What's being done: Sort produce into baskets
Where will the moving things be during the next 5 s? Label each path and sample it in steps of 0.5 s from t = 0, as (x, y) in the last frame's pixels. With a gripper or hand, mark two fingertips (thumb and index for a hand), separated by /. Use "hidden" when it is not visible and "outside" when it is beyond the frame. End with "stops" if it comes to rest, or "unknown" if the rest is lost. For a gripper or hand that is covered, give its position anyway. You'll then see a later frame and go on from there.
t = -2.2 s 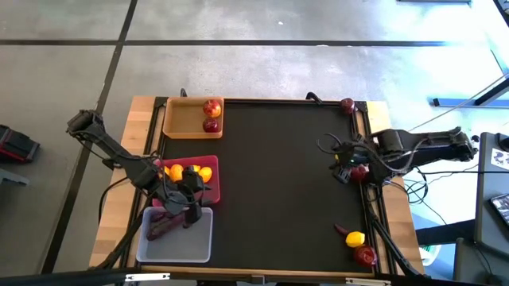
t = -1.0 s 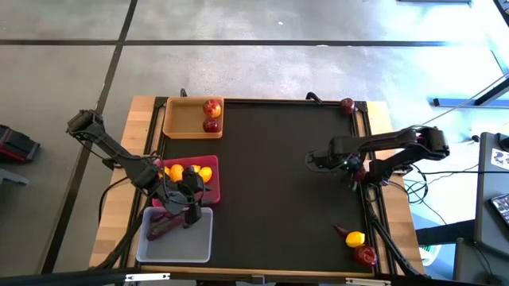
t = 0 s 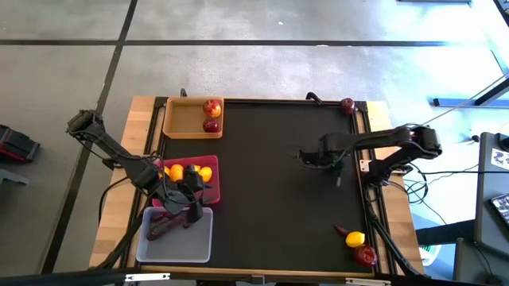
red apple: hidden (282, 173) (261, 176) (253, 179) (252, 177) (251, 175) (252, 174) (257, 173) (261, 172) (266, 173) (270, 176)
left gripper: (212, 186)/(213, 199) (223, 172)/(225, 192) (243, 166)/(239, 189) (251, 169)/(246, 190) (249, 169)/(246, 189) (246, 167)/(244, 188) (245, 165)/(243, 186) (244, 162)/(242, 184) (243, 159)/(241, 181) stops
right gripper: (330, 157)/(332, 176) (280, 166)/(284, 180) (261, 167)/(266, 184) (256, 170)/(260, 187) (260, 164)/(263, 186) (261, 160)/(262, 185) (256, 163)/(255, 186) (258, 163)/(259, 184) (261, 164)/(263, 181) (264, 165)/(267, 181) (268, 168)/(270, 184)

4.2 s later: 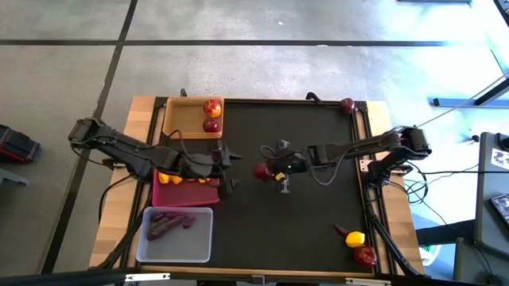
red apple: (263, 172) (267, 174) (271, 177) (275, 179) (275, 179) (275, 179) (275, 179) (276, 178) (250, 151) (223, 125) (200, 106)
left gripper: (243, 157)/(240, 180) (242, 157)/(241, 180) (242, 157)/(242, 180) (244, 158)/(245, 180) (254, 161)/(255, 182) (276, 163)/(275, 183) (278, 167)/(277, 186) (279, 171)/(278, 184) (252, 145)/(253, 157) (225, 118)/(229, 131) (201, 100)/(208, 112)
right gripper: (262, 164)/(265, 180) (266, 166)/(268, 182) (269, 169)/(271, 185) (274, 171)/(276, 187) (285, 168)/(286, 187) (301, 176)/(295, 197) (301, 176)/(296, 197) (301, 175)/(296, 195) (300, 169)/(293, 189) (298, 164)/(290, 183) (295, 154)/(288, 172)

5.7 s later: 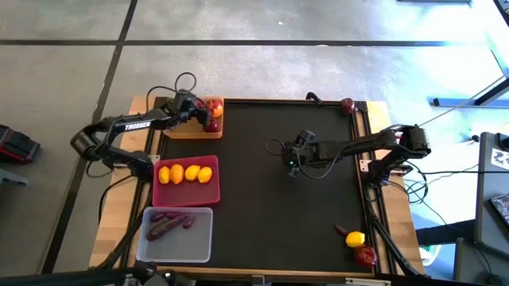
left gripper: (196, 99)/(202, 112) (196, 100)/(203, 114) (193, 99)/(201, 114) (189, 98)/(200, 114) (206, 114)/(212, 128) (218, 122)/(226, 136) (220, 123)/(229, 137) stops
right gripper: (289, 145)/(283, 163) (289, 145)/(283, 163) (289, 145)/(283, 163) (290, 145)/(284, 163) (308, 133)/(302, 152) (326, 114)/(318, 133) (337, 106)/(328, 124) (346, 100)/(336, 117) (351, 98)/(341, 115) (352, 100)/(342, 114) (351, 103)/(341, 117)

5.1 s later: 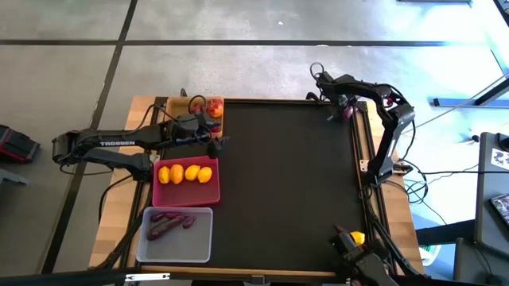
dark red apple: (346, 111) (341, 114) (312, 122) hidden hidden (277, 151) (276, 150) (273, 151) (270, 152) (266, 153) (262, 154)
left gripper: (220, 124)/(229, 138) (220, 124)/(229, 138) (220, 124)/(229, 138) (220, 124)/(229, 138) (220, 124)/(229, 139) (221, 126)/(229, 141) (222, 127)/(229, 141) (228, 131)/(234, 145) (237, 137)/(242, 151) (244, 142)/(248, 156) (249, 144)/(251, 159)
right gripper: (351, 104)/(340, 118) (346, 106)/(336, 121) (308, 118)/(301, 133) (276, 132)/(275, 148) (273, 137)/(272, 153) (275, 141)/(275, 157) (275, 143)/(275, 158) (272, 143)/(273, 159) (269, 145)/(270, 160) (266, 145)/(267, 161) (263, 146)/(264, 162)

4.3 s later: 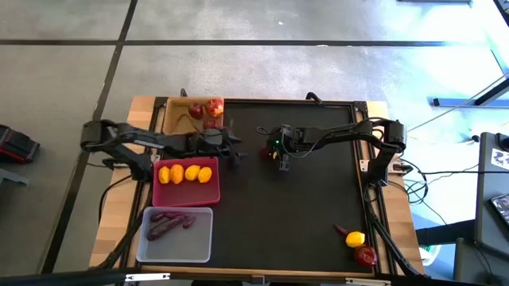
dark red apple: (268, 153) (264, 154) (259, 154) (257, 154) (256, 155) (254, 155) (254, 153) (254, 152) (255, 155) (257, 157) (257, 158)
left gripper: (243, 141)/(247, 155) (247, 143)/(250, 158) (252, 146)/(252, 160) (254, 147)/(253, 163) (252, 148)/(251, 165) (250, 149)/(251, 165) (249, 147)/(251, 163) (249, 147)/(251, 163) (245, 147)/(246, 164) (241, 147)/(242, 166) (247, 149)/(246, 167)
right gripper: (267, 145)/(268, 161) (264, 146)/(265, 162) (260, 146)/(262, 162) (259, 147)/(261, 163) (260, 148)/(263, 165) (264, 143)/(265, 164) (262, 142)/(263, 166) (258, 144)/(259, 164) (257, 147)/(259, 163) stops
human hand on the right: outside outside outside (62, 227)/(58, 236) (67, 216)/(64, 225) (66, 214)/(63, 221) (66, 216)/(62, 225) (51, 233)/(47, 243) outside outside outside

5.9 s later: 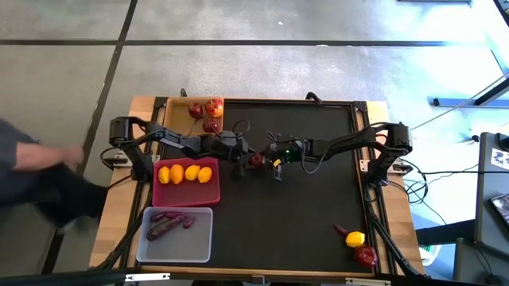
dark red apple: (257, 160) (262, 160) (264, 162) (263, 160) (259, 158) (258, 158) (245, 150) hidden hidden hidden hidden
left gripper: (256, 152)/(254, 168) (258, 153)/(257, 166) (258, 153)/(257, 166) (262, 152)/(259, 165) (261, 150)/(259, 166) (261, 150)/(259, 166) (248, 142)/(248, 158) (210, 120)/(214, 133) (184, 109)/(190, 121) stops
right gripper: (259, 152)/(262, 168) (262, 152)/(264, 168) (267, 153)/(270, 170) (266, 151)/(269, 169) (266, 151)/(268, 169) (266, 151)/(268, 169) (271, 146)/(271, 163) stops
human hand on the right: (81, 149)/(80, 160) (95, 135)/(91, 145) (113, 95)/(109, 104) (156, 45)/(156, 56) (131, 12)/(129, 24) (80, 7)/(84, 17) (39, 15)/(43, 24) outside outside outside outside
human hand on the left: outside outside outside outside (16, 28)/(24, 31) (8, 74)/(14, 84) outside (10, 33)/(13, 39) (6, 32)/(8, 38) (2, 31)/(4, 37) (1, 32)/(2, 37)

